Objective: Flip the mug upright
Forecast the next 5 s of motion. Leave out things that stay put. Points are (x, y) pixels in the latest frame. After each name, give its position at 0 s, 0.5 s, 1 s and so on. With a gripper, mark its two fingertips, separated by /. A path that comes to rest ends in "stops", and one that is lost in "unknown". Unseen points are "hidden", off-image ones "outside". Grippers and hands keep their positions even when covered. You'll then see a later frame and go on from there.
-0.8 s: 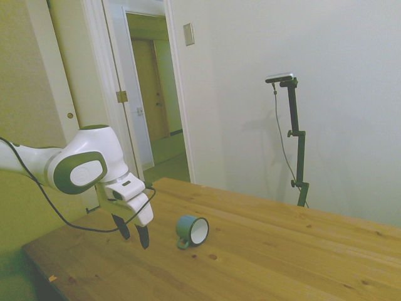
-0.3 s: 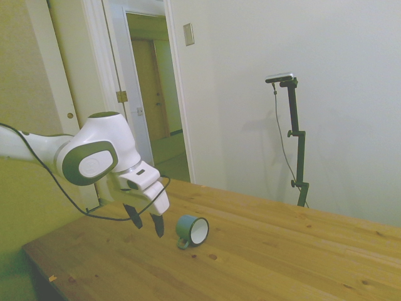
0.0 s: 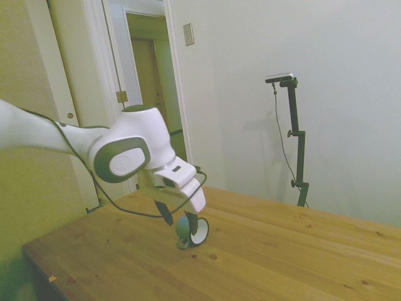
teal mug with white interior: (192, 231) (192, 231) (192, 231) (192, 231) (192, 231) (191, 231) (189, 230) (185, 229) (186, 228) (201, 228) (214, 227)
gripper: (192, 232)/(171, 223) (212, 225)/(190, 215) (207, 227)/(186, 215) (200, 229)/(181, 214) (195, 228)/(178, 211) (189, 226)/(173, 209) (186, 225)/(171, 208) (183, 223)/(174, 212) (183, 221)/(178, 216) (192, 216)/(192, 216) (207, 218)/(207, 218)

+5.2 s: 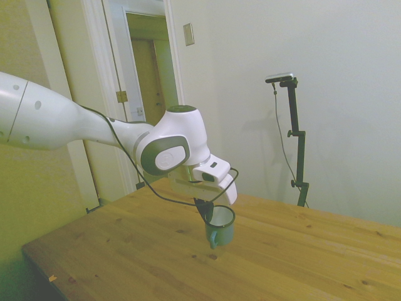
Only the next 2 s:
teal mug with white interior: (219, 226) (227, 238) (230, 243) (232, 247) (234, 251)
gripper: (211, 222)/(211, 222) (219, 234)/(219, 234) (224, 242)/(224, 242) (225, 244)/(225, 244) (227, 237)/(214, 233)

